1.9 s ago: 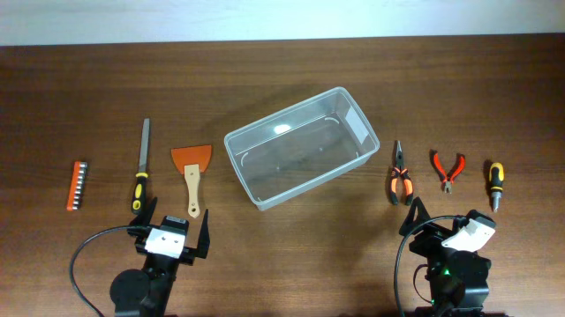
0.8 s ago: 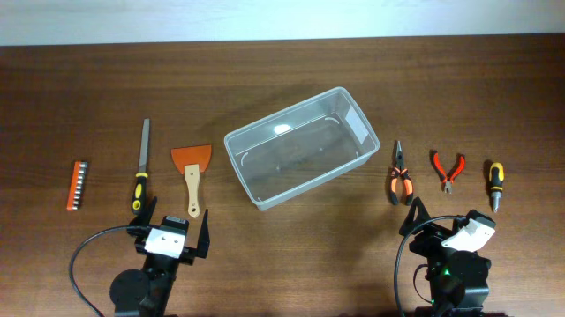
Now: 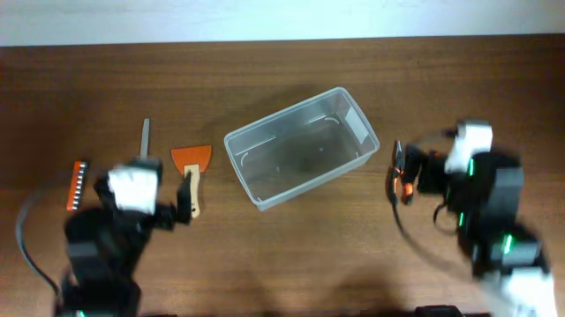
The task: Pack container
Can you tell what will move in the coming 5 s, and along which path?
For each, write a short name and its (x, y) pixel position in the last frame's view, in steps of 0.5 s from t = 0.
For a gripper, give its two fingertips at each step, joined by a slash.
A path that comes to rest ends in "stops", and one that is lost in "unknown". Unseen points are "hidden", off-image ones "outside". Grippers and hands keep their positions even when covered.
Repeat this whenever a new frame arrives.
clear plastic container: (302, 148) (302, 148) (302, 148) (302, 147) (304, 141) (307, 137) stops
robot's left gripper: (134, 159)/(188, 169) (184, 108)/(225, 124) (253, 154)/(270, 165) (282, 197)/(282, 197) (275, 204)/(275, 204) (254, 185)/(254, 185) (226, 135)/(267, 160) (162, 167)/(210, 170) (172, 183)/(212, 176) (173, 185)/(210, 178) (175, 186)/(203, 182)
robot's right gripper: (408, 145)/(457, 148) (381, 62)/(410, 63) (344, 94)/(363, 97) (348, 127)/(348, 127) (351, 159)/(351, 159) (351, 162)/(351, 162) (385, 79)/(385, 79) (494, 57)/(540, 83) (489, 73)/(534, 100) (485, 81)/(529, 108) (484, 81)/(529, 108)

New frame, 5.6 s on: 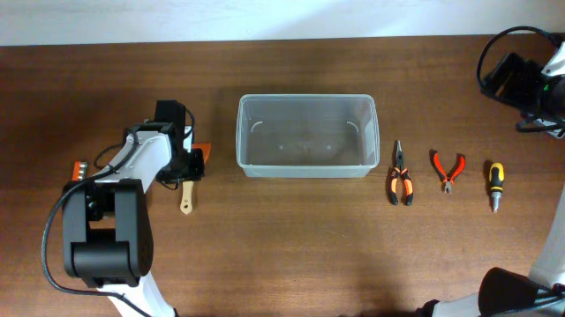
orange scraper with wooden handle: (190, 173) (194, 171) (195, 160) (220, 154) (252, 150) (283, 146) (289, 145) stops
robot's left gripper: (183, 178)/(196, 177) (186, 175)/(198, 175) (188, 160)/(200, 160) (194, 105)/(207, 108) (291, 98)/(297, 112) (287, 139)/(289, 151) (277, 98)/(293, 136) (192, 110)/(228, 136) (103, 171)/(143, 163) (121, 189)/(155, 182) (136, 182)/(157, 180)

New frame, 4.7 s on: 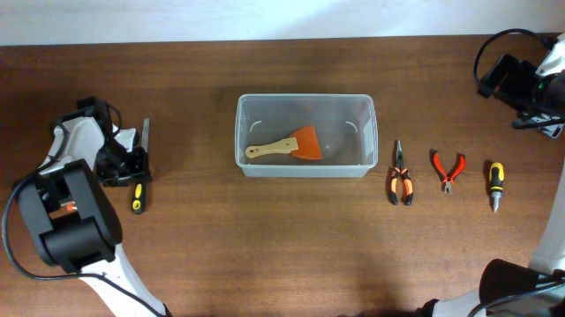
metal file with yellow-black handle: (142, 168) (144, 168) (146, 168) (146, 168) (147, 170) (149, 172) (152, 161) (155, 147) (178, 132) (234, 115) (276, 110)
robot's left gripper: (128, 184)/(150, 180) (138, 181)/(159, 179) (141, 181)/(157, 179) (140, 180)/(158, 181) (144, 179)/(153, 180) (144, 183)/(153, 184) (139, 165)/(148, 166) (152, 144)/(161, 147) (152, 127)/(161, 130) (208, 94)/(217, 100) (273, 106)/(276, 116)

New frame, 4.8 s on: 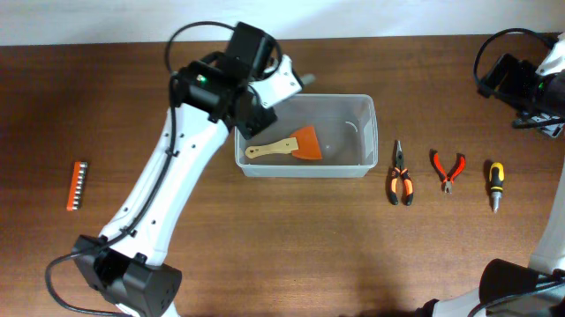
metal file with yellow-black handle: (267, 105) (291, 119) (298, 129) (295, 133) stops
orange socket rail: (77, 186) (77, 186) (77, 186) (77, 186) (77, 186) (77, 186) (77, 186) (79, 182) (93, 175) (147, 103) hidden
robot's left gripper: (255, 104)/(261, 113) (285, 118)/(286, 127) (294, 117)/(295, 135) (273, 92)/(292, 128) (152, 116)/(188, 131) (71, 165)/(107, 161) (67, 176)/(97, 175) (76, 183)/(93, 183) (92, 179)/(98, 179) (153, 95)/(159, 98) (291, 92)/(292, 99)

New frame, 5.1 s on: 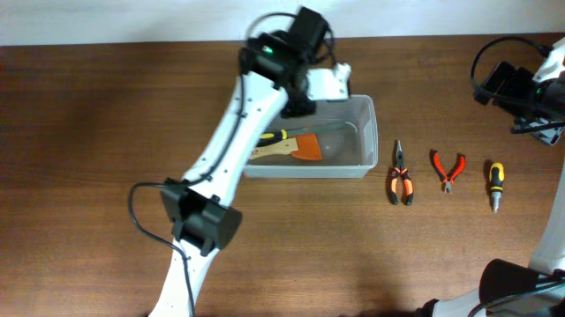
orange-black needle-nose pliers: (401, 175) (401, 175) (401, 175) (401, 175) (401, 175) (401, 175) (402, 176) (406, 177) (409, 178) (410, 180) (411, 184)
robot's left gripper: (305, 97)/(306, 104) (340, 127)/(339, 133) (344, 112)/(343, 150) (212, 20)/(251, 57) (30, 76)/(87, 73) outside/(51, 82) stops
robot's right gripper: (476, 93)/(520, 120) (477, 91)/(520, 118) (477, 91)/(520, 118) (462, 115)/(504, 138) (396, 166)/(432, 175) (389, 173)/(423, 180) (388, 181)/(416, 184) (398, 181)/(417, 184) (400, 182)/(419, 185) (397, 177)/(422, 180) (402, 179)/(418, 181)

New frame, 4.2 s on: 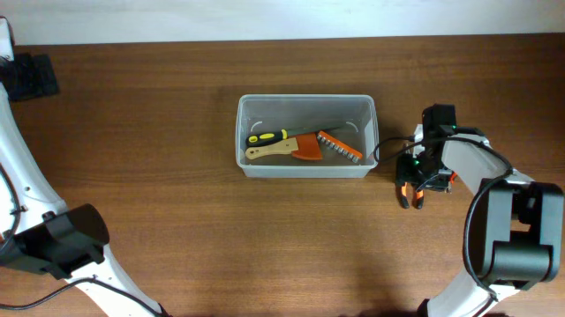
orange-black needle-nose pliers: (410, 178) (411, 182) (411, 185) (412, 189) (419, 173) (403, 123) (359, 128) (310, 149) (281, 161) stops
robot's right gripper: (397, 181)/(421, 184) (400, 177)/(420, 179) (404, 181)/(416, 182) (407, 182)/(417, 184) (414, 163)/(424, 165) (401, 106)/(411, 106) (299, 90)/(307, 84) (280, 143)/(283, 135) (283, 157)/(284, 144) (378, 79)/(418, 65) (439, 134)/(475, 145)

